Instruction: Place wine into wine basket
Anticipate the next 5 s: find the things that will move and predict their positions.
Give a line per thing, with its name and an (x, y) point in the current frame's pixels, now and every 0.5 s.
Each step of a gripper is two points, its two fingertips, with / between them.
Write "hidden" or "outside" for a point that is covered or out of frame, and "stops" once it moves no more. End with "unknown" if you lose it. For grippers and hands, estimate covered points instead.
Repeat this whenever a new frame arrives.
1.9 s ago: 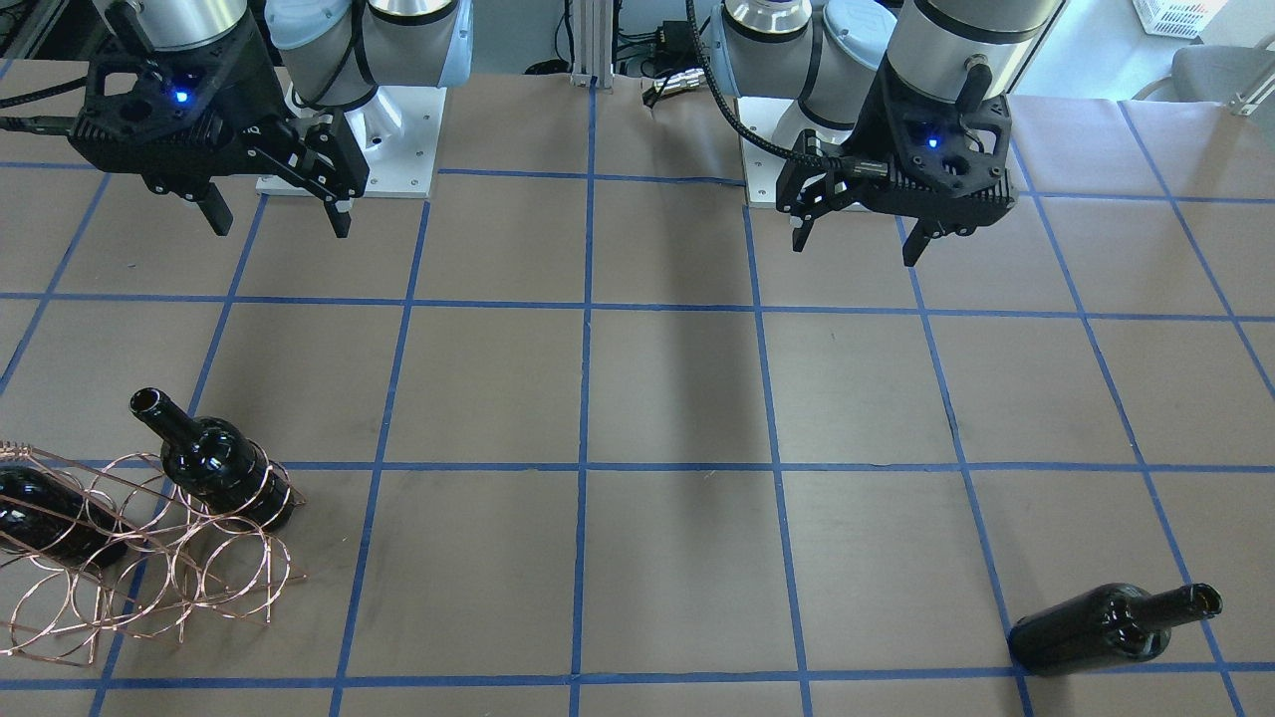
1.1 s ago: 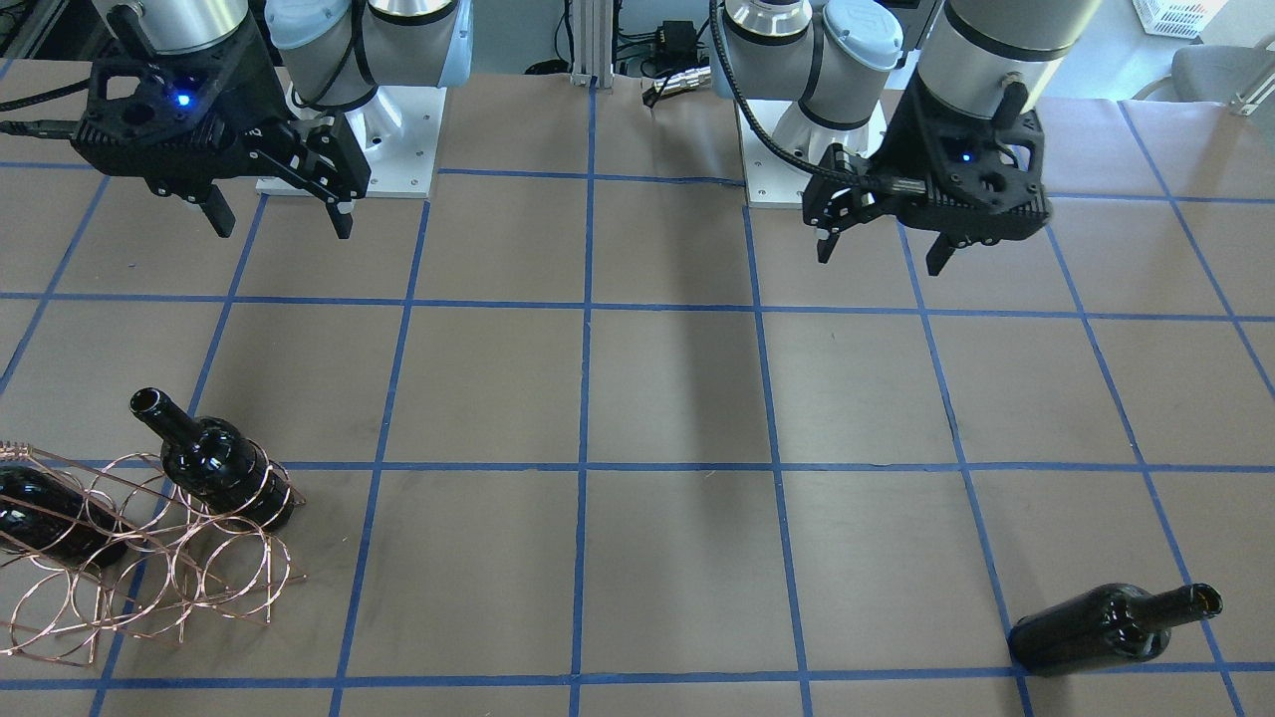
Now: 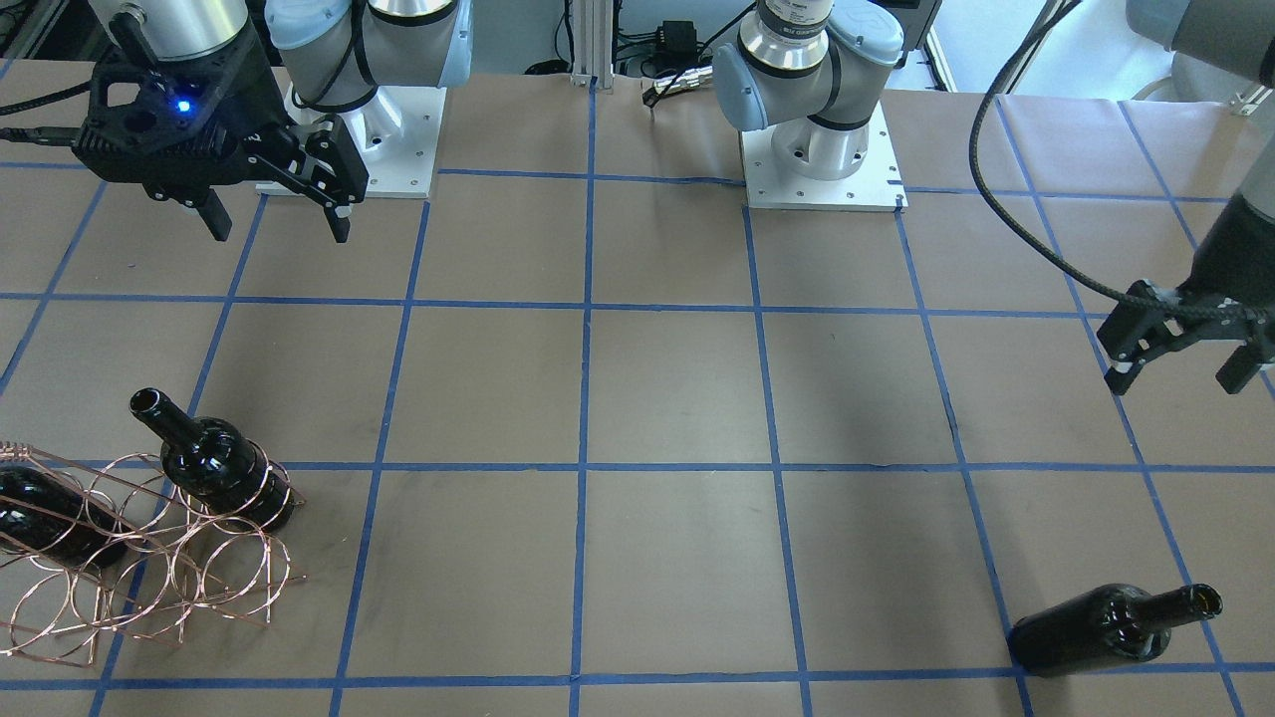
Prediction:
dark wine bottle: (1106, 627) (1106, 627) (1106, 627) (1106, 627) (1106, 627) (1106, 627) (1106, 627) (1106, 627) (1100, 621) (1088, 608) (1037, 578)
robot's left gripper: (1218, 385)/(1115, 387) (1236, 438)/(1141, 449) (1239, 508)/(1146, 517) (1220, 543)/(1130, 550) (1233, 584)/(1139, 588) (1250, 618)/(1153, 619) (1226, 619)/(1140, 618) (1201, 620)/(1146, 619) (1207, 627)/(1161, 626) (1196, 625)/(1162, 624) (1148, 586)/(1112, 583)

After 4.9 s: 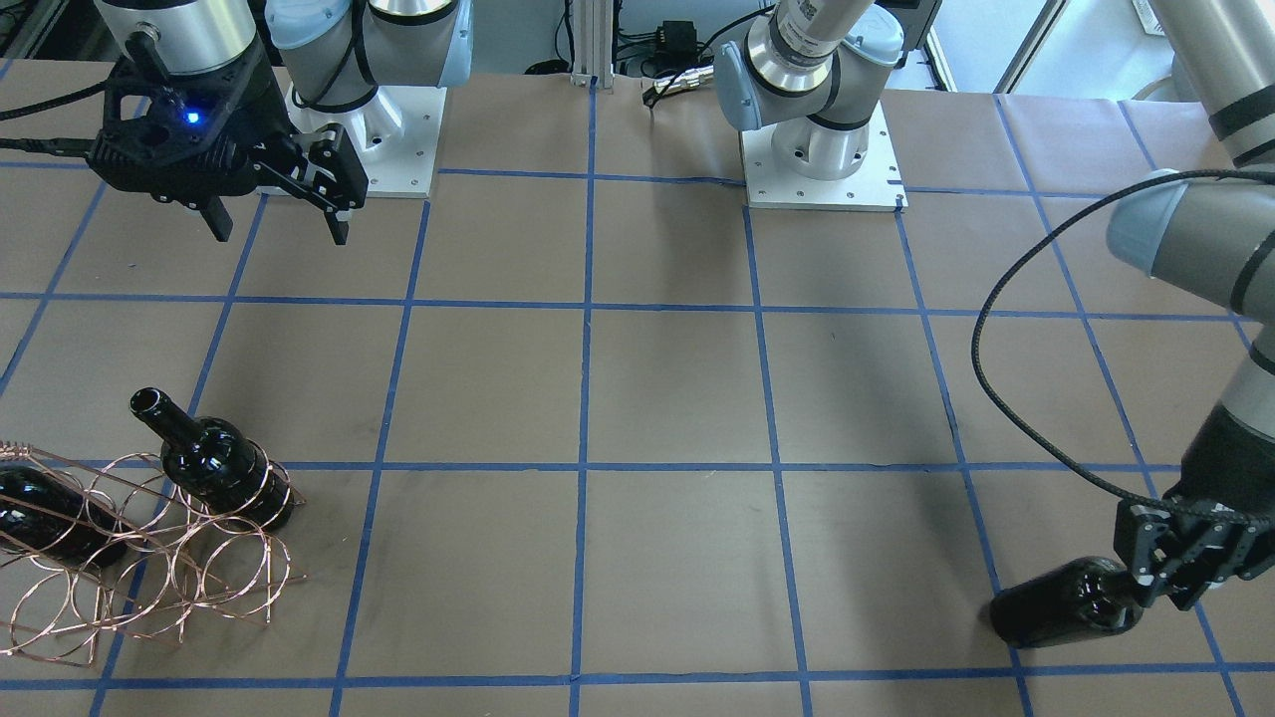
dark wine bottle: (1080, 599) (931, 524) (783, 448) (684, 407) (634, 400) (611, 400) (610, 406) stops
robot's left gripper: (1176, 604)/(1141, 603) (1032, 536)/(995, 535) (842, 434)/(807, 430) (697, 371)/(663, 366) (650, 370)/(617, 365) (625, 370)/(593, 367) (635, 378)/(603, 376) (631, 391)/(599, 389) stops

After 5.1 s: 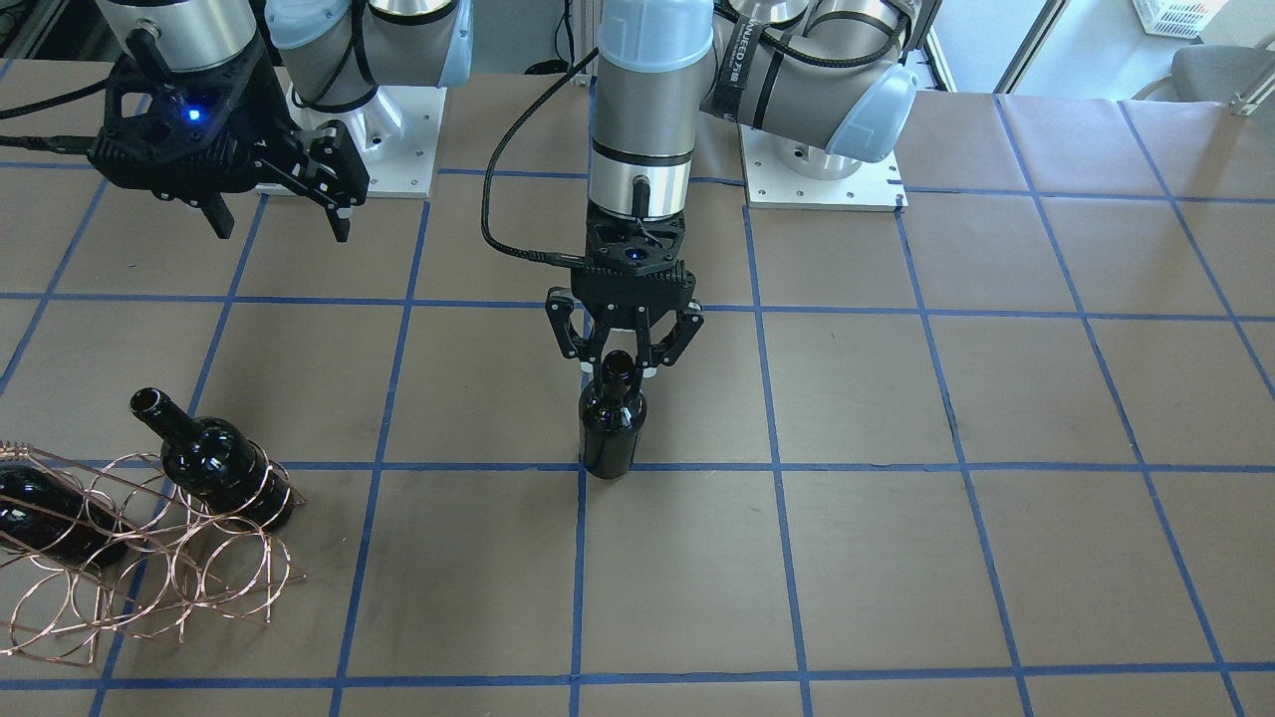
robot's left gripper: (632, 396)/(600, 393) (631, 395)/(600, 393) (642, 394)/(590, 390) (666, 375)/(573, 368) (731, 307)/(629, 303) (860, 277)/(759, 270) (924, 244)/(823, 242) (932, 249)/(832, 245) (937, 246)/(837, 240) (950, 258)/(847, 254) (949, 253)/(847, 249)
robot's right gripper: (343, 240)/(235, 237) (343, 240)/(234, 237) (343, 240)/(234, 237) (342, 241)/(234, 238) (343, 237)/(236, 234) (351, 254)/(240, 258) (468, 298)/(358, 305) (585, 318)/(483, 318) (636, 334)/(542, 331) (648, 365)/(559, 364) (639, 372)/(560, 371)

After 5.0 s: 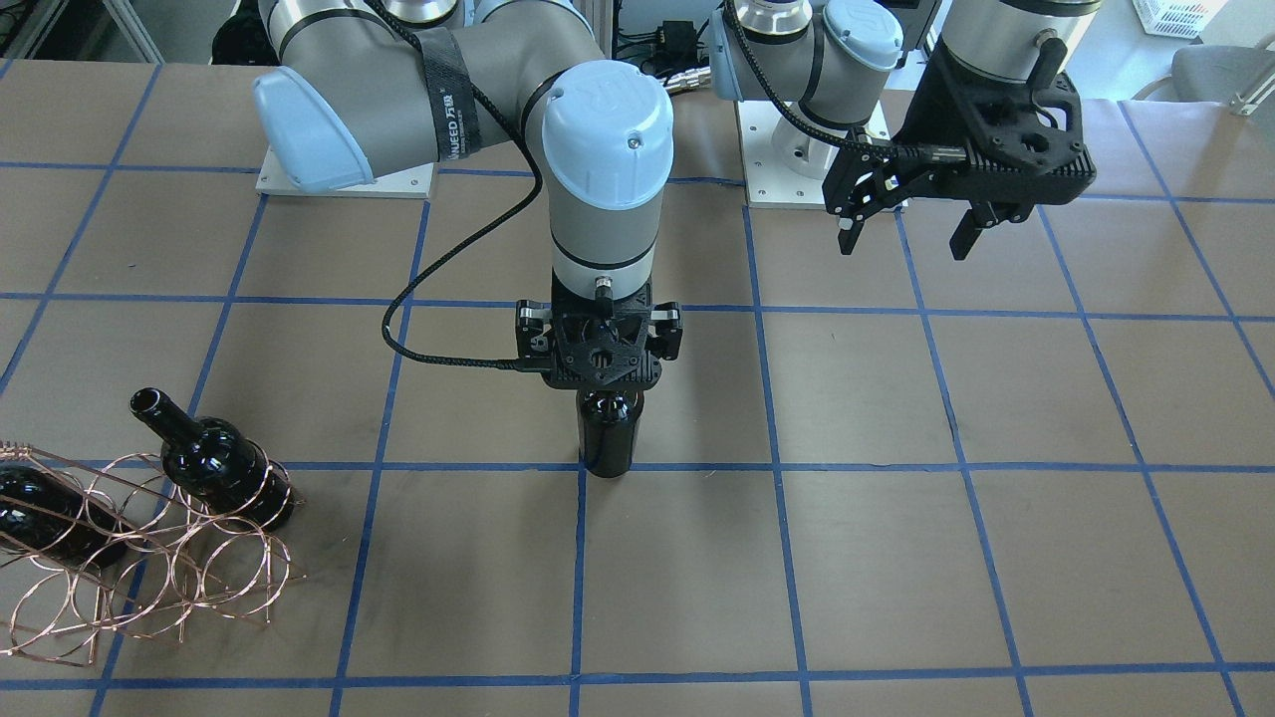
dark wine bottle: (610, 414) (610, 414) (610, 414) (610, 414) (599, 414) (521, 379) (395, 315) (268, 251) (178, 258) (97, 285) (58, 328)
robot's right gripper: (639, 372)/(560, 371) (639, 374)/(568, 374) (639, 376)/(576, 376) (624, 375)/(594, 375) (624, 373)/(594, 373) (554, 348)/(521, 350) (400, 280)/(362, 283) (263, 185)/(220, 188) (139, 132)/(93, 137) (37, 186)/outside (17, 270)/outside

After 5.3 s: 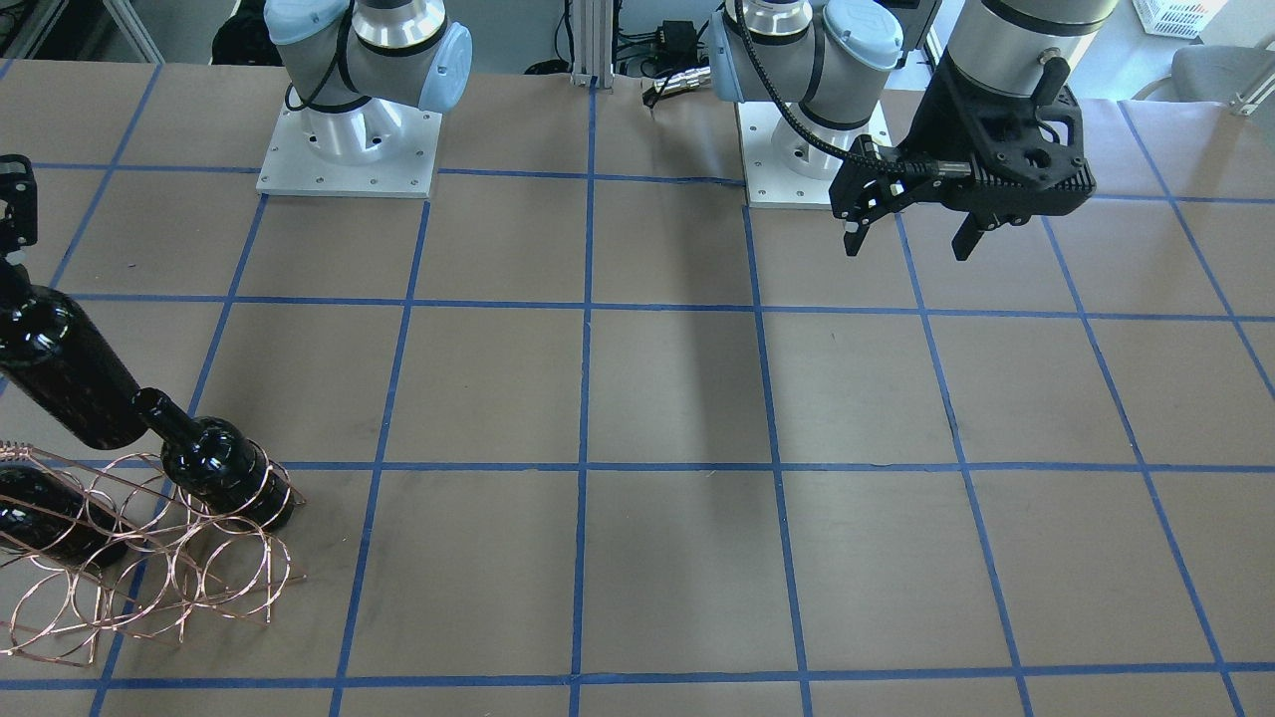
dark wine bottle: (54, 358) (66, 392) (78, 425) (86, 447) (92, 457) (98, 466) (104, 471) (109, 475) stops
robot's right gripper: (11, 311)/outside (11, 355)/outside (27, 382)/outside (41, 383)/outside (44, 393)/(1, 412) (49, 418)/(7, 437) (63, 432)/(24, 451) (70, 437)/(31, 457) (78, 445)/(41, 464) (82, 442)/(42, 463) (68, 395)/outside

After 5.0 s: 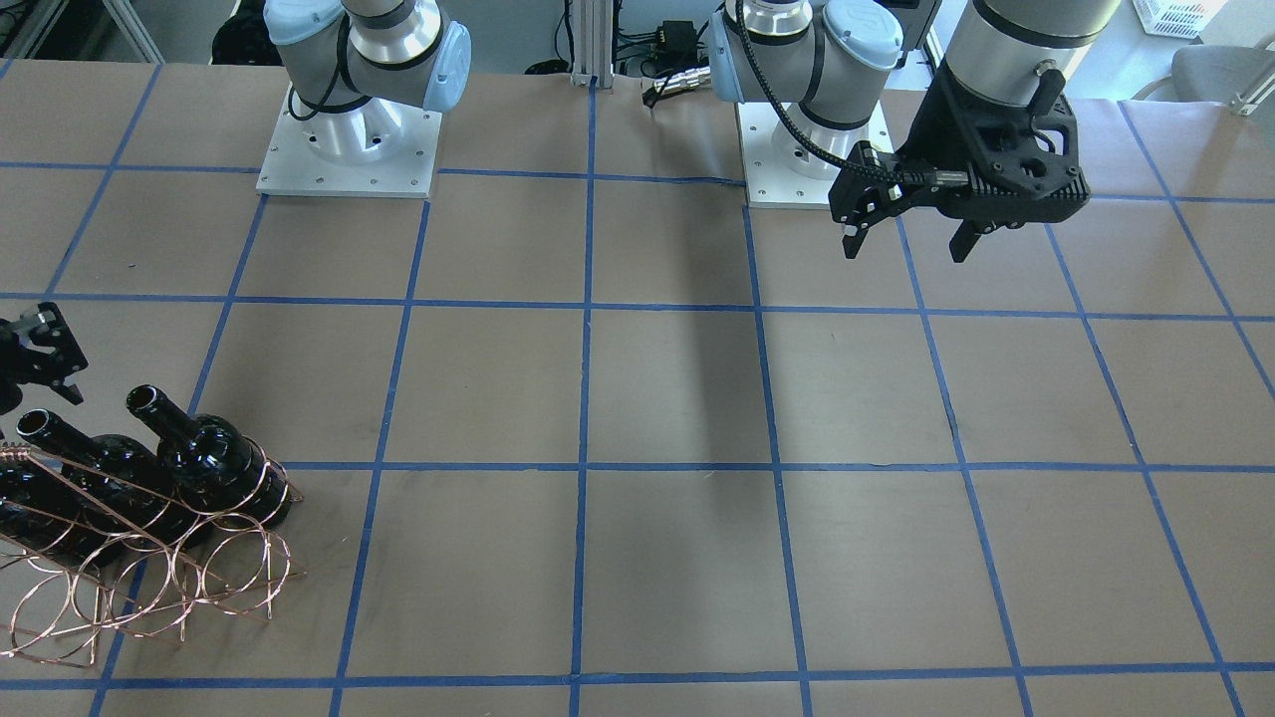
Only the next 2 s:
robot's right gripper: (68, 396)/outside (62, 294)/outside (146, 244)/(18, 236) (240, 226)/(124, 214) (268, 212)/(158, 201)

